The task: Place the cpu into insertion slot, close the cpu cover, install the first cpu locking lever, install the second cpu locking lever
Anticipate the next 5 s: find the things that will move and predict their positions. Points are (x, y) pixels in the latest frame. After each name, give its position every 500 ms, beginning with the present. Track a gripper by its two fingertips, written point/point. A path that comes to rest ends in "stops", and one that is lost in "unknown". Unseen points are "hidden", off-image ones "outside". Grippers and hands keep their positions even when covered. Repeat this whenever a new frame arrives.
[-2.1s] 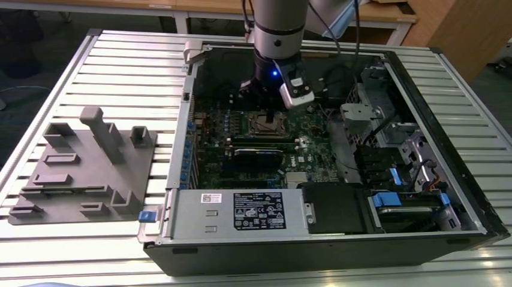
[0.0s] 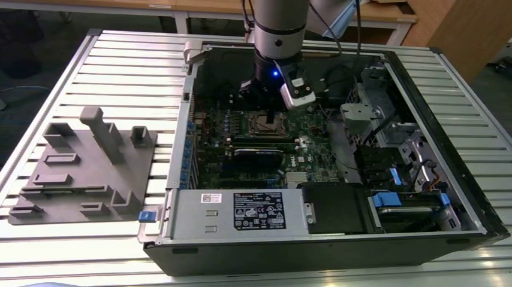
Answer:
gripper: (271, 120)/(271, 120) (271, 121)/(271, 121) (271, 122)/(271, 122) (271, 123)/(271, 123) (268, 123)/(268, 123) (267, 123)/(266, 123) (267, 125)/(267, 125) (267, 126)/(266, 126) (266, 128)/(266, 128) (266, 130)/(265, 130) (263, 135)/(263, 135)

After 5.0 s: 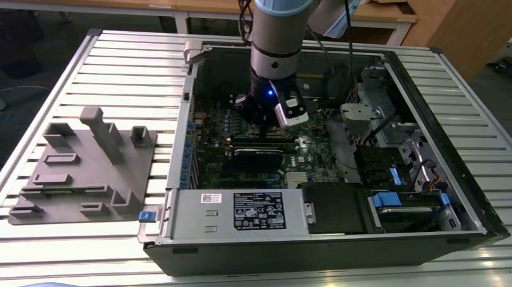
gripper: (263, 135)/(263, 135) (263, 135)/(263, 135) (261, 135)/(261, 135) (260, 135)/(260, 135) (260, 136)/(259, 136) (259, 136)/(259, 136) (257, 136)/(257, 136) (256, 137)/(255, 137) (256, 137)/(255, 137) (255, 137)/(254, 137) (251, 137)/(251, 137)

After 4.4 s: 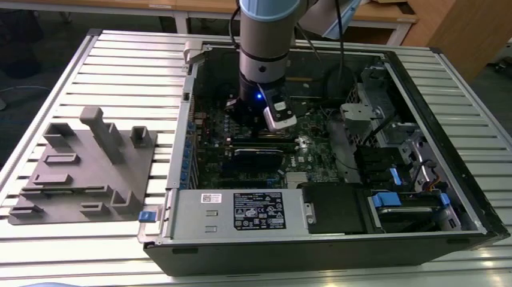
gripper: (255, 137)/(255, 137) (252, 137)/(251, 137) (250, 137)/(250, 137) (250, 137)/(250, 137) (249, 136)/(249, 136) (249, 135)/(249, 135) (248, 135)/(248, 135) (246, 126)/(246, 126) (246, 121)/(246, 121) (247, 120)/(246, 120) (247, 117)/(246, 117)

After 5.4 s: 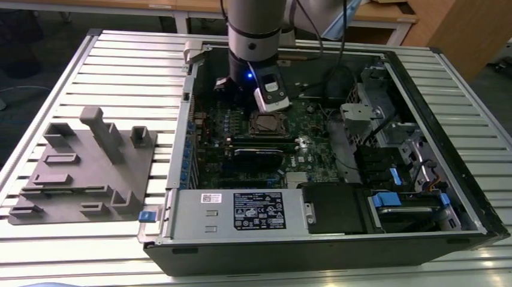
gripper: (248, 117)/(248, 117) (252, 117)/(252, 117) (255, 117)/(254, 117) (257, 116)/(257, 116) (260, 117)/(260, 117) (262, 119)/(262, 119) (262, 121)/(261, 121) (262, 123)/(261, 123) (261, 125)/(260, 125) (258, 127)/(257, 127) (256, 130)/(255, 130)

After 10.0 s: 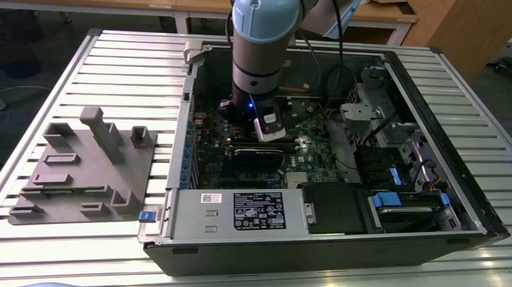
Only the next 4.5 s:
gripper: (248, 134)/(248, 134) (246, 135)/(246, 135) (245, 135)/(245, 135) (245, 136)/(244, 135) (245, 134)/(244, 134) (245, 129)/(245, 129) (245, 124)/(245, 124) (247, 124)/(247, 124) (255, 123)/(254, 123) (262, 122)/(261, 122)

